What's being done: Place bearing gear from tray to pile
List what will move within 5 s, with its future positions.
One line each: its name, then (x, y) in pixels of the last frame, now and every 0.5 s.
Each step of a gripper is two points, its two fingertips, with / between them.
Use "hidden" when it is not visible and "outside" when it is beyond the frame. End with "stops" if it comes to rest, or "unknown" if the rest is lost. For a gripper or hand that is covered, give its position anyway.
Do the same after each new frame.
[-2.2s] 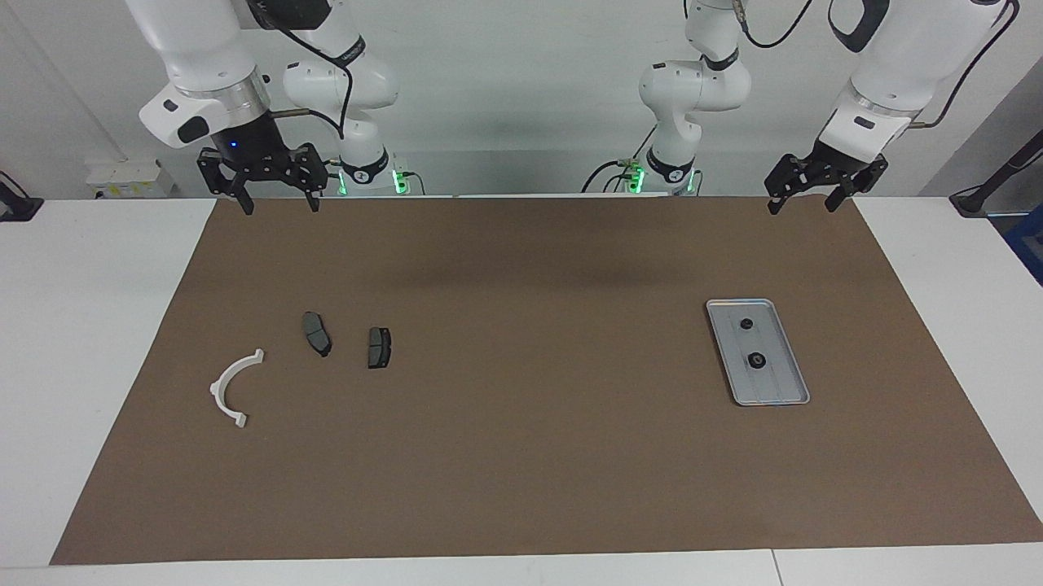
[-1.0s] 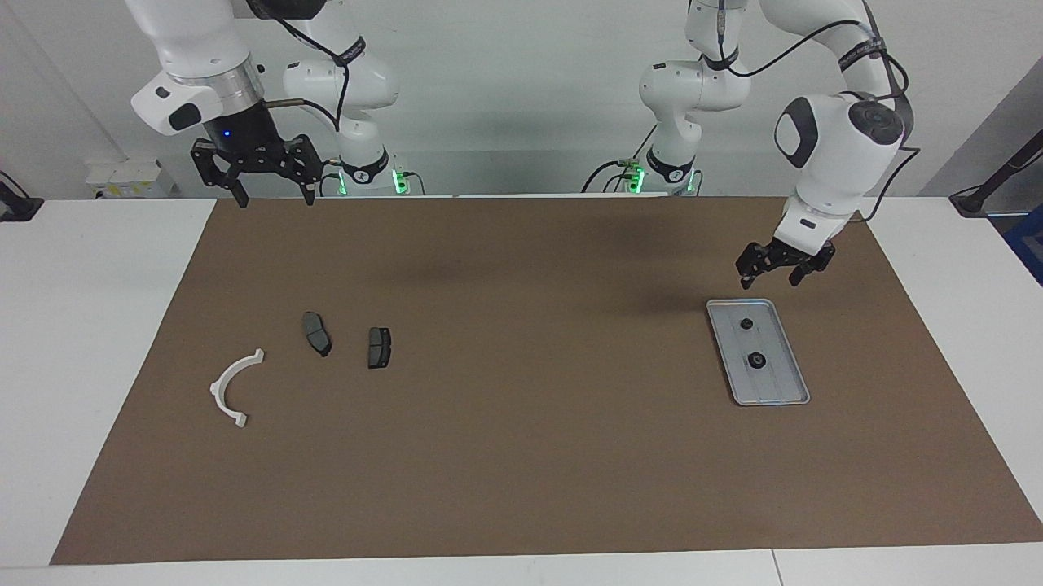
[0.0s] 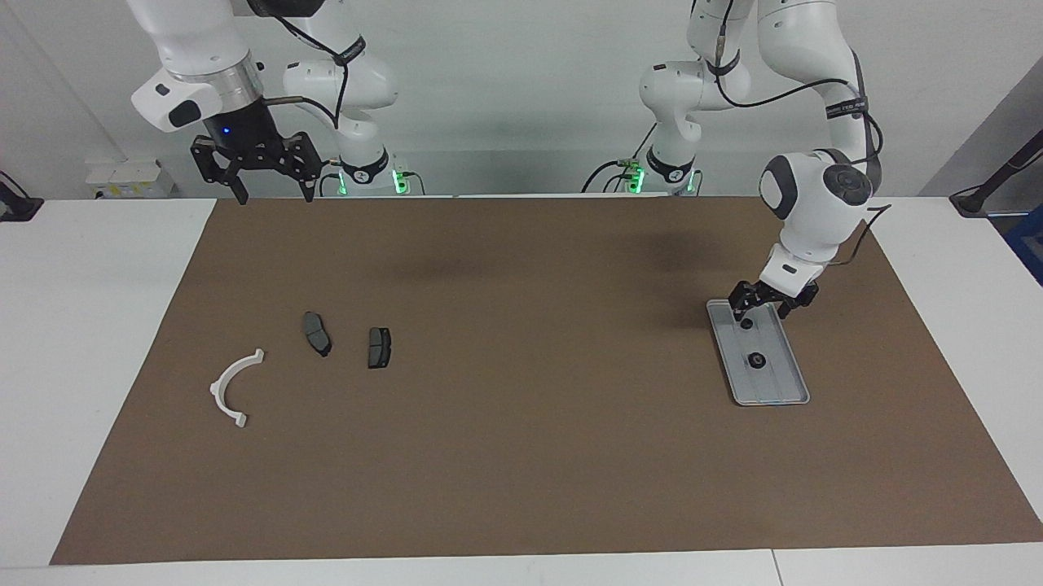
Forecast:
small black bearing gear: (746, 324) (746, 324) (746, 324) (746, 324) (729, 323) (668, 321) (607, 319) (559, 328) (554, 340) stops
robot's left gripper: (740, 320)/(778, 317) (736, 318)/(773, 316) (731, 319)/(769, 317) (729, 325)/(766, 323) (739, 328)/(757, 327) (754, 327)/(765, 327) (607, 322)/(618, 319) (551, 345)/(560, 340) (550, 348)/(560, 343) (573, 349)/(605, 334) (759, 293)/(805, 286)
robot's right gripper: (251, 209)/(311, 207) (275, 257)/(330, 254) (298, 314)/(349, 311) (318, 326)/(368, 323) (319, 327)/(369, 325) (319, 328)/(369, 326) (318, 329)/(368, 327) (316, 330)/(366, 328) (316, 330)/(366, 328) (316, 330)/(366, 328) (332, 326)/(381, 328)

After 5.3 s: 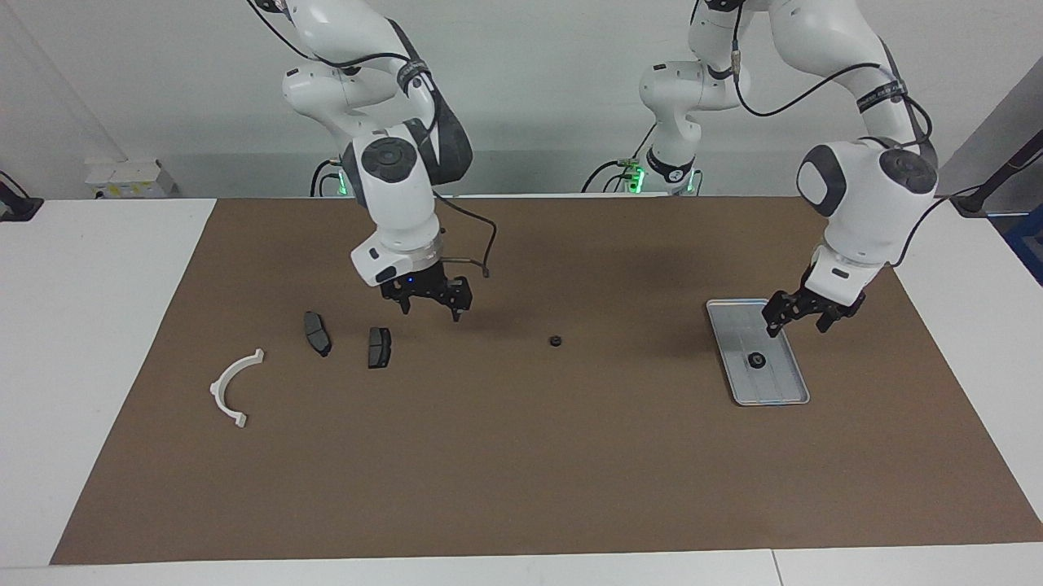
small black bearing gear: (556, 340) (556, 340) (556, 340) (556, 340) (556, 340) (556, 340) (556, 341) (512, 346) (380, 348) (282, 396) (283, 421)
larger black bearing gear: (756, 360) (756, 360) (756, 360) (756, 360) (756, 360) (756, 360) (763, 354) (774, 324) (654, 313) (547, 323) (540, 334)
robot's left gripper: (778, 332)/(824, 327) (764, 362)/(809, 357) (747, 356)/(788, 352) (742, 358)/(783, 354) (741, 361)/(781, 357) (746, 363)/(773, 360) (751, 363)/(767, 361) (780, 324)/(797, 322) (616, 311)/(632, 306) (539, 327)/(554, 322) (535, 342)/(549, 337)
robot's right gripper: (407, 312)/(453, 319) (489, 307)/(532, 320) (528, 326)/(567, 344) (536, 331)/(575, 350) (541, 334)/(577, 350) (550, 340)/(567, 347) (553, 341)/(562, 345) (511, 343)/(522, 348) (341, 356)/(355, 356) (271, 397)/(285, 395) (279, 425)/(292, 423)

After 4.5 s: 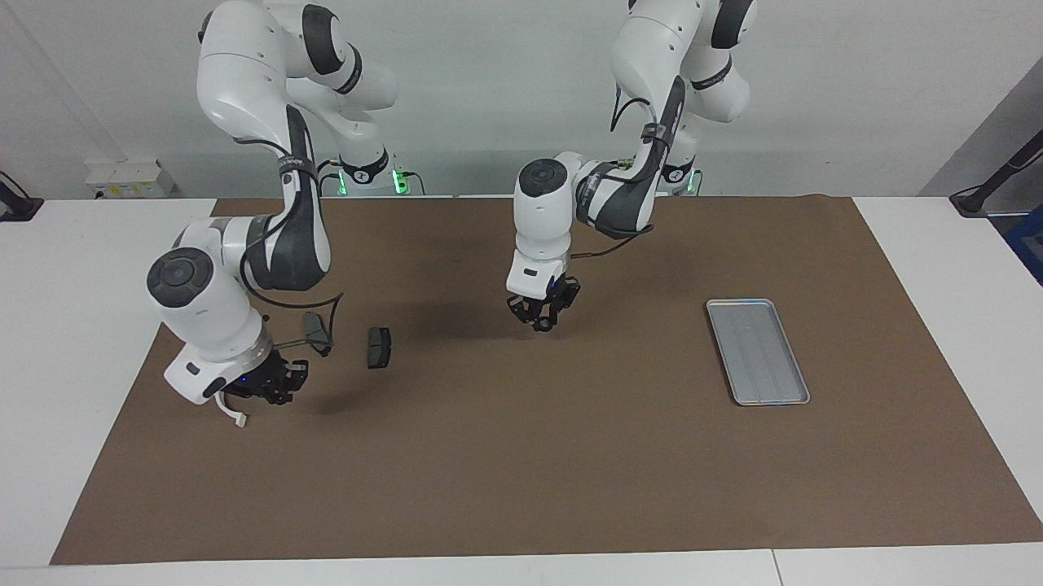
small black bearing gear: (277, 399) (283, 422) stops
larger black bearing gear: (541, 324) (540, 334) (541, 334) (541, 334) (541, 334) (541, 334) (541, 334) (541, 334) (544, 334) (546, 335) (504, 338)
robot's left gripper: (538, 329)/(553, 323) (535, 342)/(549, 337) (532, 341)/(553, 334) (563, 325)/(606, 308) (823, 224)/(873, 210) (858, 203)/(909, 193) (838, 196)/(890, 187) (827, 197)/(879, 190) (817, 195)/(870, 189) (802, 196)/(857, 193) (788, 204)/(844, 203)
robot's right gripper: (272, 398)/(286, 396) (280, 426)/(292, 424) (280, 429)/(295, 427) (277, 408)/(329, 399) (422, 326)/(472, 338) (507, 309)/(550, 327) (532, 332)/(571, 350) (525, 330)/(563, 348) (535, 330)/(561, 342) (541, 333)/(555, 340) (489, 338)/(506, 344)

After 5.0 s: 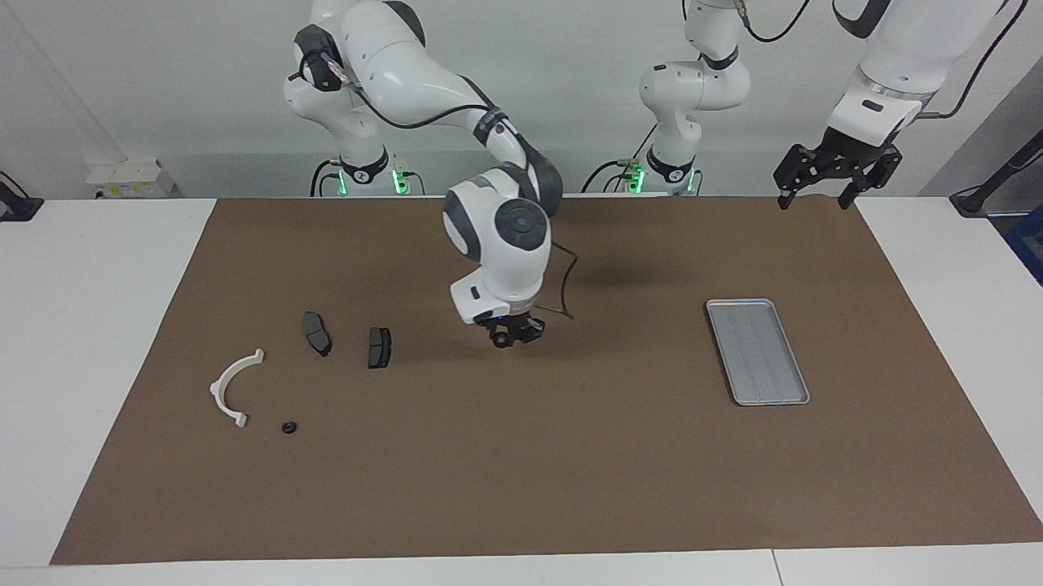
larger black bearing gear: (500, 339) (397, 372) (329, 415) stops
robot's right gripper: (475, 341)/(492, 346) (340, 389)/(359, 388) (322, 418)/(340, 415) (324, 421)/(344, 419) (306, 419)/(355, 413) (303, 418)/(353, 412) (278, 350)/(333, 345) (255, 229)/(315, 225) (254, 189)/(314, 186) stops

